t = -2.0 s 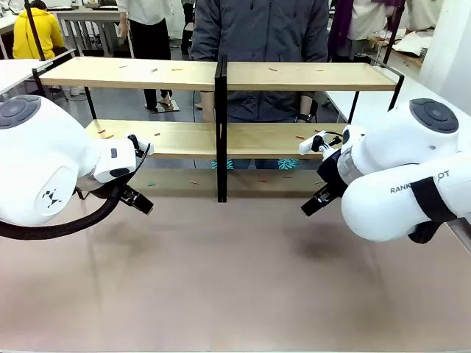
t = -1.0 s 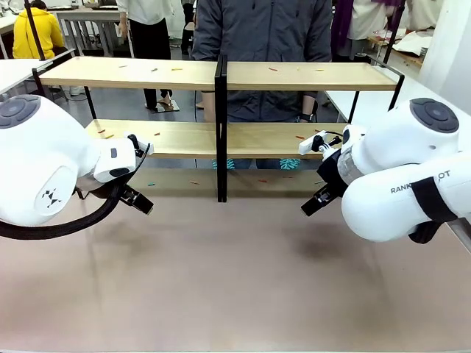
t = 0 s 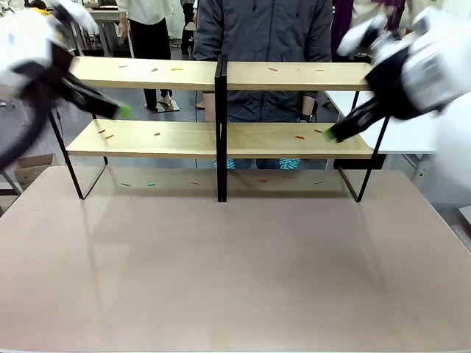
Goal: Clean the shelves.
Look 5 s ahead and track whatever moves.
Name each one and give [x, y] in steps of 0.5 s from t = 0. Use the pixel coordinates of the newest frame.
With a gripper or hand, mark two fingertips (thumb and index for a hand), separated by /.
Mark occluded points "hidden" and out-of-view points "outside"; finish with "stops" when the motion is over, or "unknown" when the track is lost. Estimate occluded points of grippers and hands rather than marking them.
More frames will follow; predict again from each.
turquoise microfiber duster: [224, 158] [224, 158] [256, 115] [265, 32] [227, 2] [213, 1] [199, 5] [189, 12] [182, 20] [185, 28] [189, 31]
hand on the left: [223, 144]/[219, 153] [223, 144]/[219, 153] [240, 102]/[241, 113] [247, 25]/[248, 34] [233, 0]/[224, 0] outside [213, 6]/[203, 4] [215, 15]/[206, 14] [217, 22]/[209, 23] stops
robot's left gripper: [120, 104]/[90, 83] outside outside outside [98, 94]/[62, 83] [129, 103]/[93, 93] [120, 73]/[82, 63] [114, 72]/[75, 62] [120, 81]/[81, 71] [120, 90]/[80, 81] [121, 91]/[82, 81]
robot's right gripper: [368, 106]/[335, 126] [455, 62]/[410, 88] [425, 73]/[385, 96] [419, 79]/[379, 100] [418, 83]/[381, 102] [419, 86]/[382, 103] [415, 90]/[379, 106] [414, 89]/[378, 106] [414, 89]/[378, 106] [411, 91]/[375, 109] [374, 105]/[331, 112]

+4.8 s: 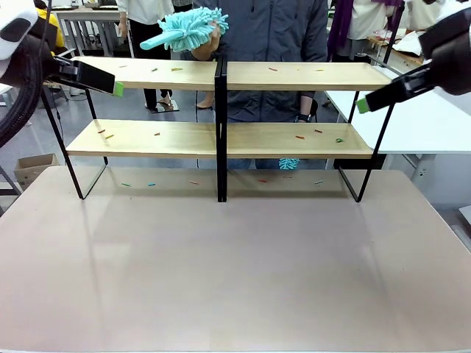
robot's left gripper: [121, 90]/[82, 81] [121, 90]/[82, 81] [121, 90]/[82, 81] [121, 90]/[82, 81] [121, 90]/[82, 81] [121, 90]/[82, 81] [140, 89]/[115, 94] [116, 34]/[116, 69] [140, 19]/[137, 58] [170, 12]/[168, 53] [177, 31]/[176, 45]
robot's right gripper: [396, 93]/[357, 107] [345, 114]/[300, 119] [337, 106]/[291, 111] [337, 96]/[291, 100] [341, 87]/[294, 90] stops

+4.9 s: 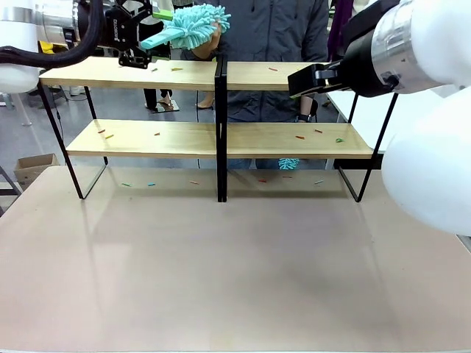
turquoise microfiber duster: [188, 28] [189, 25] [180, 17] [166, 9] hidden hidden hidden hidden [81, 134] [104, 217] [112, 216]
turquoise microfiber duster: [289, 157] [291, 157] [295, 157] [298, 158] [296, 161] [297, 164] [275, 162] [259, 156] [252, 145] [242, 143] [248, 157]
hand on the left: [219, 24]/[213, 24] [222, 22]/[215, 23] [233, 50]/[226, 55] [235, 119]/[230, 127] [213, 159]/[209, 166] [213, 163]/[208, 168] [232, 160]/[226, 167] [243, 140]/[236, 148] [244, 115]/[235, 122] [249, 111]/[238, 116] [260, 121]/[249, 125]
hand on the right: [293, 143]/[297, 152] [294, 143]/[298, 152] [298, 144]/[302, 153] [301, 149]/[306, 158] [297, 159]/[305, 166] [293, 164]/[304, 168] [282, 161]/[288, 165] [286, 152]/[290, 159] [302, 145]/[306, 154] [308, 143]/[312, 152] [308, 143]/[313, 151]
robot's left gripper: [179, 34]/[178, 42] [176, 36]/[176, 37] [176, 33]/[175, 38] outside outside outside outside outside outside outside [107, 246]/[104, 248]

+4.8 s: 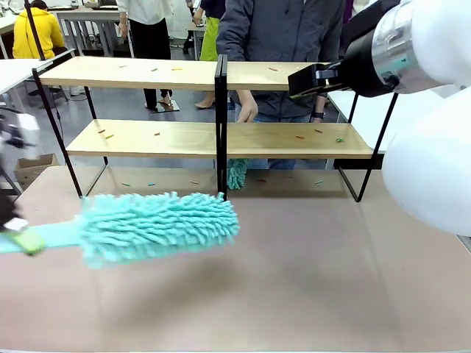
turquoise microfiber duster: [121, 231] [97, 193] [72, 154] [48, 116] [46, 113] [71, 149] [99, 177] [98, 159] [180, 154] [179, 156] [211, 176]
turquoise microfiber duster: [238, 157] [262, 158] [286, 160] [309, 162] [330, 159] [336, 155] [321, 144] [280, 120] hidden hidden hidden
hand on the left: [252, 120]/[241, 124] [272, 122]/[262, 127] [292, 123]/[283, 130] [313, 125]/[305, 134] [322, 120]/[319, 130] [319, 116]/[318, 127] [302, 111]/[302, 122] [269, 108]/[266, 119] [224, 136]/[219, 145] [206, 143]/[202, 152] [206, 153]/[202, 160]
hand on the right: [308, 143]/[313, 152] [309, 141]/[313, 150] [309, 139]/[313, 148] [309, 138]/[313, 146] [309, 135]/[314, 144] [313, 123]/[318, 132] [313, 116]/[319, 124] [302, 132]/[306, 141] [304, 146]/[308, 154] [290, 155]/[288, 162] [293, 158]/[295, 165]
robot's left gripper: [34, 248]/[35, 251] [144, 238]/[141, 240] outside outside outside outside [23, 204]/[23, 208] [60, 174]/[59, 179] [171, 178]/[168, 182] [168, 182]/[165, 185] [174, 254]/[170, 255]

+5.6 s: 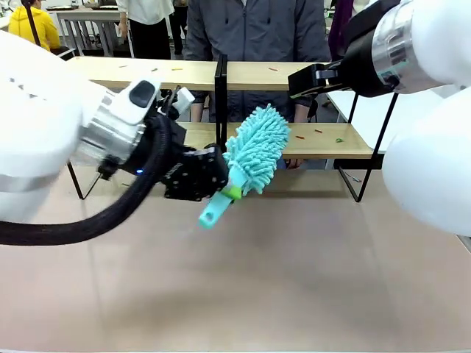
turquoise microfiber duster: [248, 162] [263, 147] [279, 144] [299, 143] [324, 149] [319, 165] [307, 180] [300, 189] [219, 189] [161, 176] [125, 153]
turquoise microfiber duster: hidden hidden [178, 57] [167, 31] [134, 36] [81, 68] hidden hidden hidden hidden [209, 160]
small pink scrap: [123, 66] [123, 66] hidden [123, 66] hidden [96, 227] [95, 228] stops
small gray scrap: [154, 70] [154, 70] [154, 70] [154, 70] hidden [132, 232] stops
small yellow scrap: [177, 69] [177, 69] hidden hidden hidden [113, 245] stops
small red scrap: [300, 137] [300, 137] hidden hidden hidden [332, 196] hidden hidden [332, 196] stops
small dark red scrap: [318, 131] [318, 131] [318, 131] [318, 131] hidden hidden hidden hidden [352, 212] stops
small green scrap: [339, 140] [339, 140] [339, 140] [339, 140] hidden hidden hidden hidden [334, 201] stops
hand on the left: [202, 143]/[197, 152] [185, 89]/[181, 98] [167, 33]/[162, 43] [155, 5]/[149, 17] [118, 2]/[113, 12] [80, 14]/[72, 26] [77, 15]/[68, 26] [92, 4]/[87, 10] [202, 129]/[197, 139] [203, 133]/[197, 143] [204, 141]/[199, 151]
hand on the right: [288, 162]/[293, 168] [283, 145]/[285, 153] [292, 145]/[296, 154] [298, 145]/[302, 154] outside [293, 145]/[297, 154] [292, 146]/[296, 155] [291, 147]/[294, 156] [292, 154]/[295, 163] [293, 159]/[296, 167] [295, 161]/[299, 168]
robot's left gripper: [243, 194]/[239, 197] [271, 178]/[267, 180] [278, 173]/[274, 175] [309, 170]/[304, 172] [324, 176]/[319, 177] [305, 192]/[300, 193] [278, 207]/[273, 208] [257, 203]/[254, 204] [150, 216]/[150, 216] [139, 224]/[138, 225] [44, 186]/[46, 188]

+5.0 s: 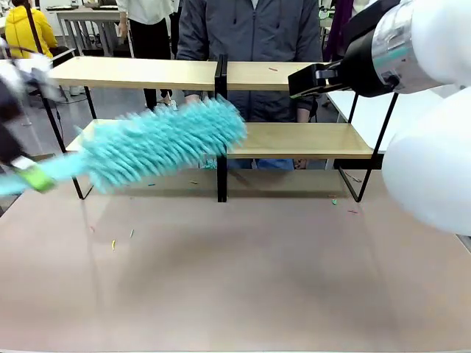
turquoise microfiber duster: [125, 153] hidden hidden hidden hidden hidden [14, 63] [55, 266] [57, 259] [96, 232] [141, 219]
turquoise microfiber duster: [209, 160] [207, 131] [237, 56] [256, 24] [256, 42] [288, 57] [326, 71] [308, 38] [254, 160] [213, 165] hidden
small red scrap: [273, 69] [273, 69] [273, 69] [273, 69] [273, 69] hidden [302, 234] stops
hand on the left: [204, 141]/[199, 151] [198, 108]/[195, 118] [199, 44]/[202, 52] [206, 9]/[213, 18] [204, 24]/[210, 38] [230, 40]/[239, 55] [256, 37]/[265, 51] [249, 40]/[259, 43] [224, 141]/[220, 152] [213, 157]/[210, 165] [208, 162]/[203, 168]
hand on the right: [295, 161]/[299, 168] [291, 155]/[290, 162] [301, 153]/[299, 162] [304, 152]/[302, 160] [302, 149]/[302, 158] [301, 149]/[300, 157] [301, 149]/[300, 158] [300, 152]/[298, 161] [297, 157]/[296, 165] [294, 161]/[297, 168] [297, 161]/[301, 168]
robot's left gripper: [44, 186]/[46, 188] outside outside outside outside outside outside outside outside [31, 268]/[30, 269] [106, 251]/[104, 251]

